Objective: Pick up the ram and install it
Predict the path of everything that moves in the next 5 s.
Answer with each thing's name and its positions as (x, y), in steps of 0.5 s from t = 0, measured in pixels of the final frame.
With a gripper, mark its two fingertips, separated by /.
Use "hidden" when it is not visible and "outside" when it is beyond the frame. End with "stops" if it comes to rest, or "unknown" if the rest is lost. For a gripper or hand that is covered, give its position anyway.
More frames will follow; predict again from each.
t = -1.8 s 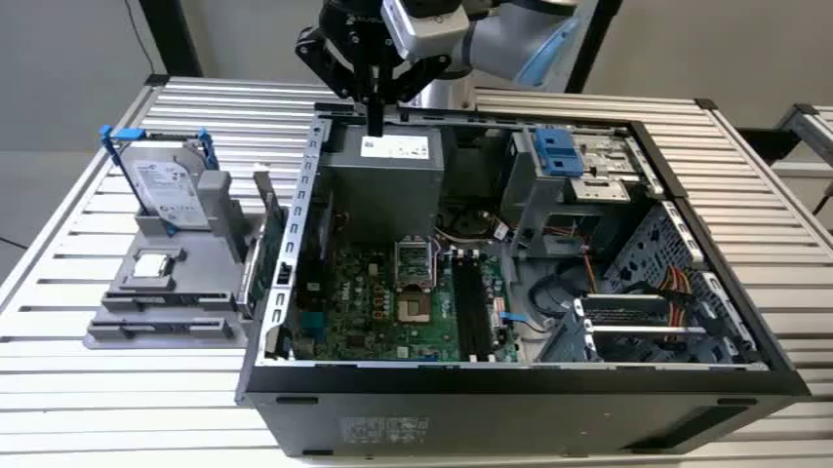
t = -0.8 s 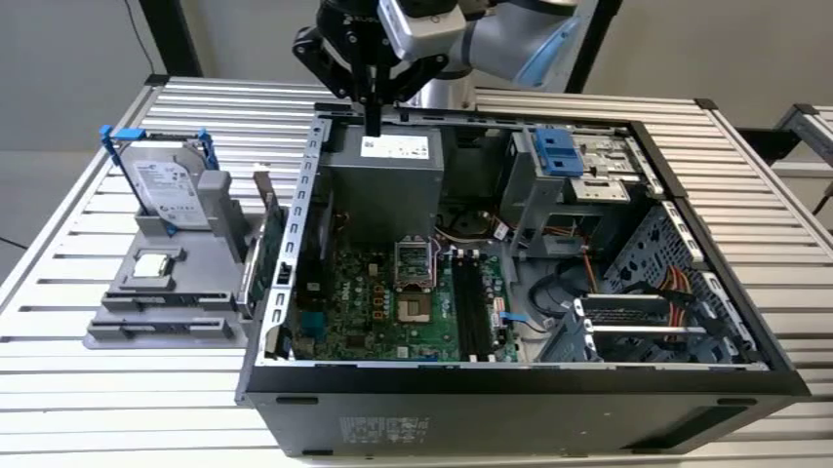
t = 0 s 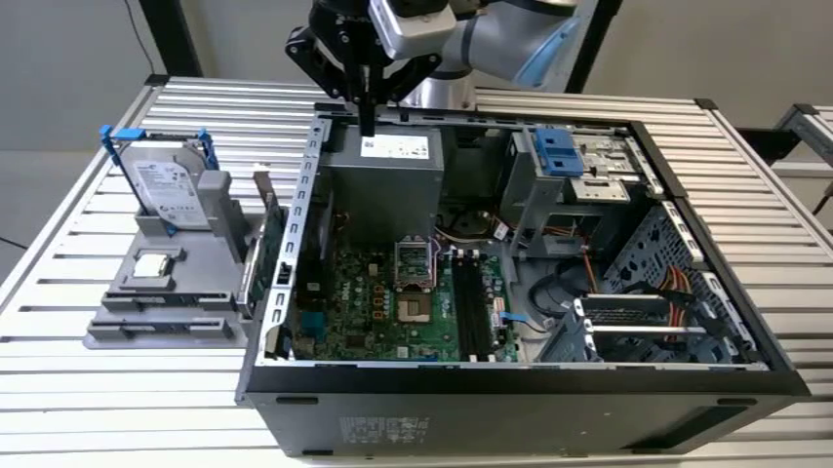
gripper: (369, 131)/(369, 131) (366, 131)/(366, 131) (362, 131)/(362, 131) (359, 131)/(359, 131) (355, 131)/(355, 131) (352, 131)/(352, 131) (347, 131)/(347, 131) (342, 130)/(342, 130) (337, 130)/(337, 130) (333, 130)/(333, 130) (328, 130)/(328, 130)

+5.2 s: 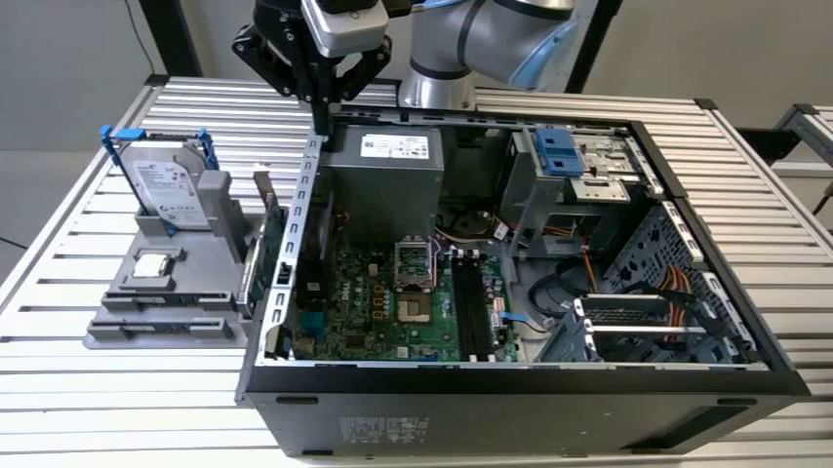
gripper: (326, 130)/(326, 130) (322, 130)/(322, 130) (319, 130)/(319, 130) (315, 130)/(315, 130) (311, 130)/(311, 130) (306, 129)/(306, 129) (301, 129)/(301, 129) (296, 129)/(296, 129) (291, 129)/(291, 129) (286, 129)/(286, 129) (281, 129)/(281, 129)

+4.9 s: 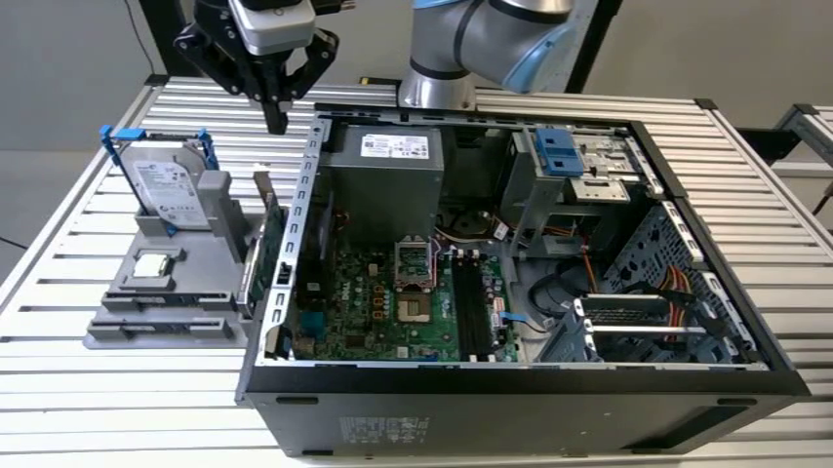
gripper: (282, 129)/(282, 129) (277, 129)/(277, 129) (271, 128)/(271, 128) (266, 128)/(266, 128) (261, 128)/(261, 128) (256, 128)/(256, 128) (250, 128)/(250, 128) (244, 128)/(244, 128) (238, 128)/(238, 128) (232, 127)/(232, 127) (225, 127)/(225, 127)

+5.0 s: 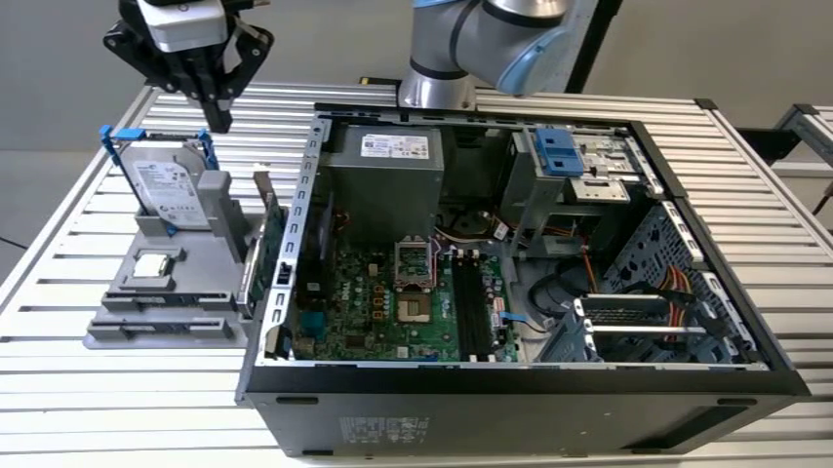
gripper: (225, 127)/(225, 127) (218, 127)/(218, 127) (212, 127)/(212, 127) (205, 126)/(205, 126) (198, 126)/(198, 126) (187, 126)/(187, 126) (176, 126)/(176, 126) (165, 126)/(165, 126) (154, 126)/(154, 126) (142, 125)/(142, 125) (133, 125)/(133, 125)

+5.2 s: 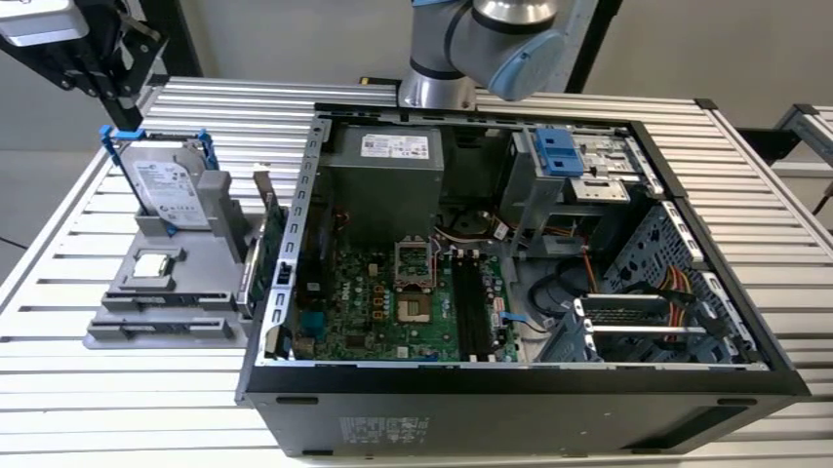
gripper: (133, 125)/(133, 125) (133, 125)/(133, 125) (131, 128)/(131, 128) (129, 132)/(129, 132) (126, 136)/(126, 136) (123, 140)/(123, 140) (120, 145)/(120, 145) (118, 150)/(118, 150) (115, 155)/(115, 155) (111, 160)/(111, 160) (108, 166)/(108, 166)

